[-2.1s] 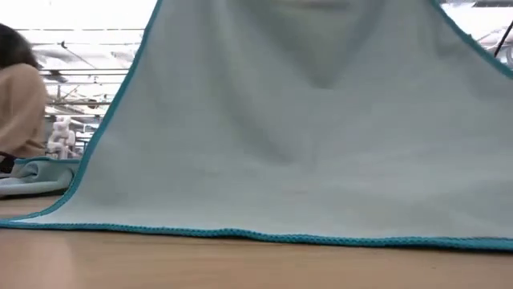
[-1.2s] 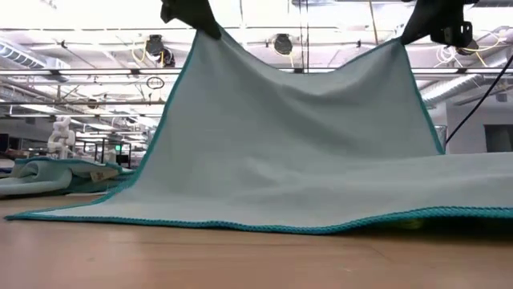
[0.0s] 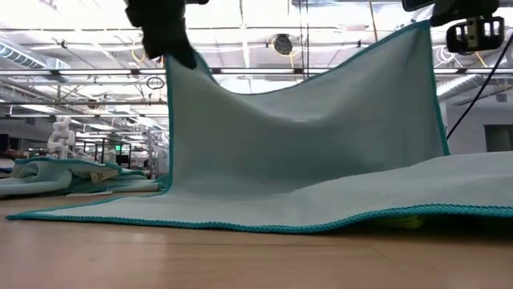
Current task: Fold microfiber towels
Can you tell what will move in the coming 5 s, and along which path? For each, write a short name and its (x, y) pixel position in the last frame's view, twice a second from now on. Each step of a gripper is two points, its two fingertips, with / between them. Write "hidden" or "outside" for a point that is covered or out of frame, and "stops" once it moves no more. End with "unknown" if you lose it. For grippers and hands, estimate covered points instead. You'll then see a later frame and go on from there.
light blue towel with teal trim: (309, 161) (310, 158) (309, 155) (311, 155) (311, 157) (311, 159) (311, 162) (313, 170) (316, 178) (309, 192) (306, 201)
robot's left gripper: (192, 68)/(192, 68) (173, 56)/(173, 55) (139, 102)/(139, 102) (118, 116)/(118, 116) (128, 117)/(127, 117) (118, 130)/(118, 130) (104, 139)/(103, 138) (105, 147)/(105, 147) (94, 183)/(94, 182) (89, 188)/(89, 188) (84, 191)/(79, 185)
robot's right gripper: (437, 23)/(437, 23) (473, 12)/(473, 12) outside outside outside outside outside outside outside outside outside

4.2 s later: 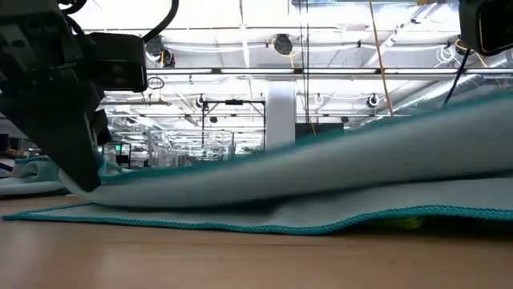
light blue towel with teal trim: (317, 181) (305, 199) (307, 203) stops
robot's left gripper: (92, 185)/(91, 185) (84, 189)/(82, 188) (63, 189)/(55, 175) (70, 120)/(70, 95) (109, 127)/(115, 106) (151, 105)/(157, 85) (160, 141)/(167, 124) (165, 157)/(154, 149) (161, 183)/(151, 178) (164, 187)/(151, 182) (164, 206)/(161, 205)
robot's right gripper: outside outside outside outside outside (467, 52)/(469, 62) (432, 83)/(433, 90) (436, 82)/(436, 89) (432, 72)/(434, 80) (386, 68)/(390, 75) (377, 66)/(380, 73)

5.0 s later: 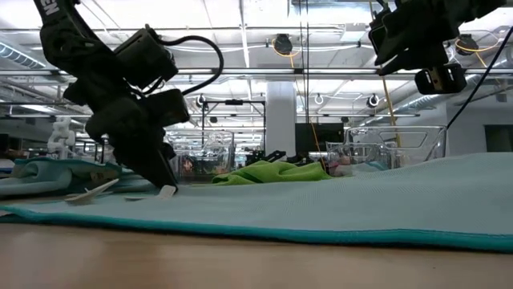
light blue towel with teal trim: (311, 204) (312, 200) (314, 193) (317, 183) (318, 180) stops
robot's left gripper: (164, 206)/(161, 205) (170, 183)/(170, 183) (200, 129)/(200, 129) (224, 90)/(224, 90) (225, 88)/(225, 88) (231, 83)/(231, 83) (231, 82)/(231, 81) (228, 79)/(229, 78) (230, 78)/(230, 78) (218, 85)/(221, 75) (162, 161)/(151, 146)
robot's right gripper: (377, 66)/(380, 73) (348, 47)/(350, 54) (275, 46)/(277, 67) (239, 75)/(238, 101) (236, 92)/(233, 108) (232, 92)/(231, 95) (233, 89)/(232, 93) (232, 64)/(226, 86) (227, 80)/(226, 83) (225, 86)/(225, 86) (229, 91)/(229, 91)

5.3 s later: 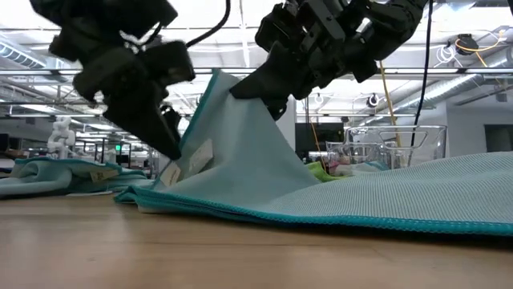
light blue towel with teal trim: (321, 181) (325, 185) (325, 185) (329, 178) (335, 170) (338, 163) (327, 134) (284, 84) (247, 50) (273, 47) (273, 80)
robot's left gripper: (187, 164)/(174, 157) (172, 182)/(150, 172) (182, 197)/(172, 188) (195, 190)/(188, 175) (210, 178)/(206, 160) (194, 183)/(193, 180) (193, 101)/(193, 100) (175, 0)/outside outside outside outside
robot's right gripper: (231, 94)/(231, 95) (240, 112)/(240, 112) (238, 115)/(238, 115) (237, 89)/(237, 89) (244, 65)/(244, 65) (246, 63)/(246, 63) (262, 38)/(262, 38) outside outside outside outside

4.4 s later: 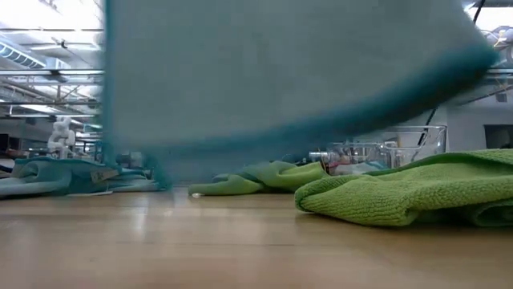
light blue towel with teal trim: (273, 40) (273, 73) (273, 106) (271, 137) (266, 159) (270, 159) (273, 160) (277, 161) (272, 161) stops
robot's left gripper: outside outside outside (175, 51)/(175, 51) (196, 82)/(196, 82) (155, 72)/(155, 72) (165, 89)/(165, 89) (162, 126)/(162, 125) (198, 93)/(198, 93) (181, 96)/(181, 95) (165, 119)/(165, 119)
robot's right gripper: outside outside outside (287, 21)/(287, 22) (300, 86)/(300, 87) (319, 57)/(319, 58) (364, 71)/(364, 72) (372, 90)/(373, 91) (329, 101)/(329, 102) (312, 91)/(312, 92) (323, 88)/(324, 89)

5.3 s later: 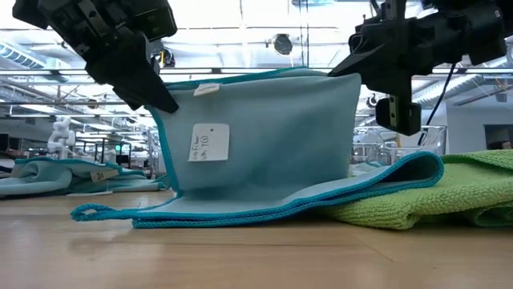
light blue towel with teal trim: (269, 159) (273, 160) (264, 176) (261, 176) (262, 175) (263, 176) (263, 180) (262, 182) (268, 186) (271, 187) (273, 189)
robot's left gripper: (163, 118)/(162, 117) (158, 137)/(157, 137) (147, 149)/(146, 148) (163, 124)/(162, 123) (181, 123)/(181, 122) (180, 130)/(180, 129) (186, 133)/(186, 133) (181, 145)/(180, 144) (204, 140)/(204, 140) (222, 138)/(222, 138) (217, 148)/(217, 148)
robot's right gripper: (334, 81)/(334, 82) (349, 85)/(349, 86) (389, 74)/(392, 89) (359, 33)/(360, 57) (302, 34)/(302, 87) (263, 146)/(281, 171) (266, 173)/(284, 181) (278, 147)/(279, 147) (229, 78)/(244, 94) (225, 91)/(251, 116) (229, 140)/(236, 137)

